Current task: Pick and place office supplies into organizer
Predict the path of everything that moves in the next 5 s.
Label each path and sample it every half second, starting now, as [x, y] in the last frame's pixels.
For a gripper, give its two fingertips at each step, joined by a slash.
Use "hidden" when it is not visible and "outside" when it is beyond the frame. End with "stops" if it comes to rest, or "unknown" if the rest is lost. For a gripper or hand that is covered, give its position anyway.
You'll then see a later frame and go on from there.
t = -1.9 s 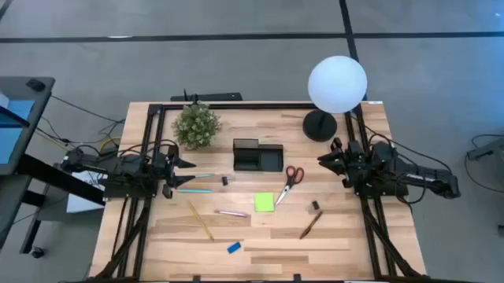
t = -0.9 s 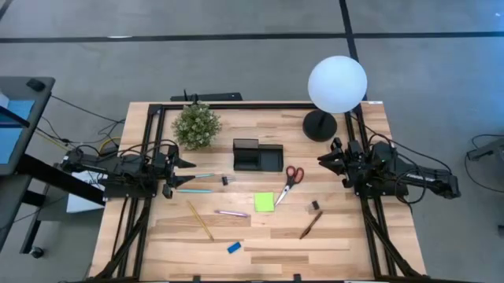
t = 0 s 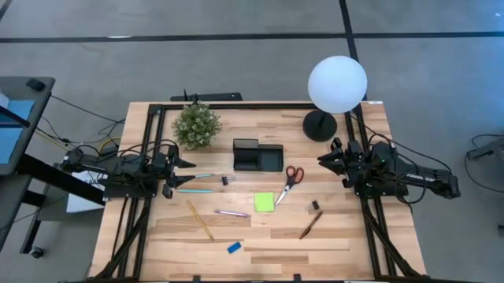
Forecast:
robot's left gripper: [196, 167]/[195, 177] [195, 164]/[193, 172] [194, 154]/[195, 159] [200, 161]/[200, 168] [209, 174]/[212, 181] [211, 170]/[213, 177] [213, 170]/[215, 178] [213, 176]/[214, 178] [214, 177]/[214, 177] [213, 174]/[214, 179] [208, 175]/[209, 179]
robot's right gripper: [319, 163]/[317, 159] [319, 163]/[317, 159] [320, 159]/[319, 155] [323, 151]/[322, 148] [324, 146]/[323, 143] [324, 146]/[322, 143] [320, 148]/[319, 146] stops

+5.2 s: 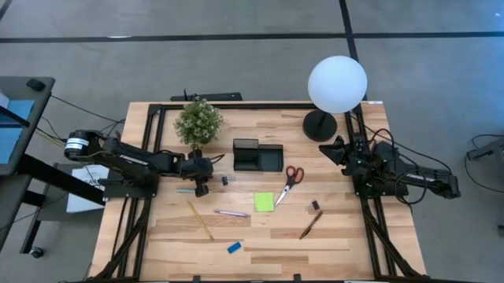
mint green pen: [194, 177] [196, 179] [243, 157] [270, 167] [273, 177] [273, 177] [273, 177] [273, 177] [273, 177] [272, 177] [264, 178]
robot's left gripper: [207, 176]/[208, 178] [218, 170]/[218, 171] [245, 130]/[245, 130] [244, 123]/[244, 123] [254, 126]/[254, 126] [255, 128]/[256, 130] [258, 128]/[259, 131] stops
robot's right gripper: [319, 149]/[319, 147] [319, 149]/[319, 147] [319, 149]/[319, 147] [319, 149]/[319, 147] [311, 161]/[310, 158] [282, 177]/[281, 172] [272, 185]/[270, 182] stops

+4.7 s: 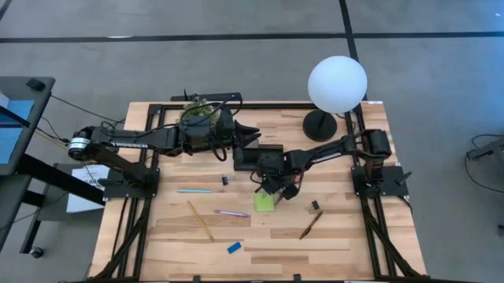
mint green pen: [272, 178] [261, 178] [250, 179] hidden [264, 129] [270, 131] [273, 135] [270, 139] stops
black desk organizer: [257, 156] [267, 158] [277, 160] stops
red-handled scissors: [291, 182] [295, 185] [300, 188] stops
robot's left gripper: [259, 130]/[261, 133] [259, 130]/[260, 134] [231, 109]/[231, 113] [217, 106]/[218, 110] [218, 108]/[219, 112] [220, 112]/[221, 116] [222, 113]/[223, 117] [222, 113]/[223, 116] [222, 114]/[223, 118] [216, 149]/[216, 153] [193, 174]/[194, 178]
robot's right gripper: [271, 184]/[269, 181] [272, 183]/[272, 182] [255, 189]/[255, 188] [222, 158]/[222, 158] [255, 135]/[255, 135] [262, 134]/[262, 133] [271, 128]/[271, 128] [265, 136]/[266, 135] [264, 136]/[266, 135] [280, 157]/[280, 155] [299, 147]/[298, 142]

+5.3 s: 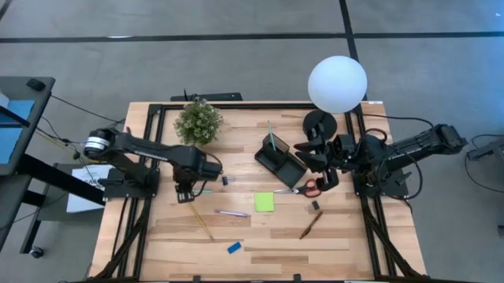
light blue pen: [194, 190] [194, 190] [194, 190] [194, 190] [194, 190] [194, 190] [195, 190] [195, 191] [195, 191] [201, 192] [216, 194]
robot's left gripper: [177, 183]/[177, 189] [173, 189]/[173, 195] [176, 187]/[177, 192] [177, 188]/[177, 193] [172, 188]/[172, 193] [174, 190]/[175, 193] [175, 190]/[175, 193] [176, 189]/[176, 193] [180, 189]/[180, 192] [178, 191]/[178, 191] [197, 190]/[197, 190]

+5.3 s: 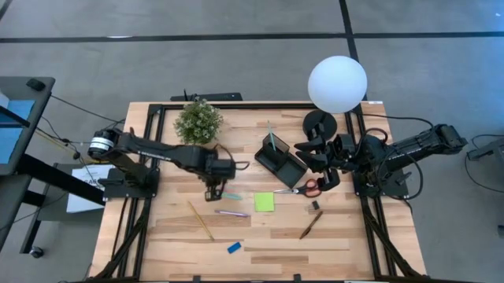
light blue pen: [224, 195] [225, 196] [225, 196] [225, 196] [226, 194] [225, 194] [228, 194] [234, 195] [261, 174] [282, 149] [282, 142]
robot's left gripper: [219, 178]/[219, 179] [223, 179]/[223, 180] [232, 140]/[232, 141] [212, 130]/[214, 136] [211, 128]/[212, 136] [207, 126]/[209, 134] [207, 124]/[209, 132] [208, 123]/[211, 131] [209, 123]/[212, 130] [212, 121]/[215, 128] [212, 118]/[215, 126]
robot's right gripper: [296, 152]/[295, 146] [272, 174]/[272, 166] [242, 195]/[242, 188] [229, 200]/[230, 192] [235, 197]/[237, 190] [234, 205]/[235, 198] [233, 204]/[234, 201] [237, 202]/[238, 201] [267, 179]/[267, 178] [296, 147]/[296, 146] [289, 151]/[290, 150]

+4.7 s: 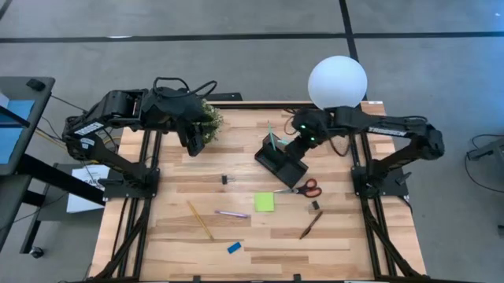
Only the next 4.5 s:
light blue pen: [285, 142] [280, 141] hidden [277, 149] [277, 149] [277, 149] [277, 149] [277, 149] [277, 148] [275, 143]
robot's left gripper: [213, 120]/[216, 127] [212, 119]/[215, 126] [212, 119]/[215, 126] [214, 125]/[216, 133] [216, 129]/[218, 136] stops
robot's right gripper: [294, 147]/[295, 147] [287, 154]/[289, 153] [285, 160]/[289, 156] [285, 176]/[288, 173] [318, 205]/[319, 200] [320, 198]/[320, 194] [329, 201]/[328, 197] [321, 197]/[321, 194] [319, 197]/[318, 194] [319, 199]/[319, 199]

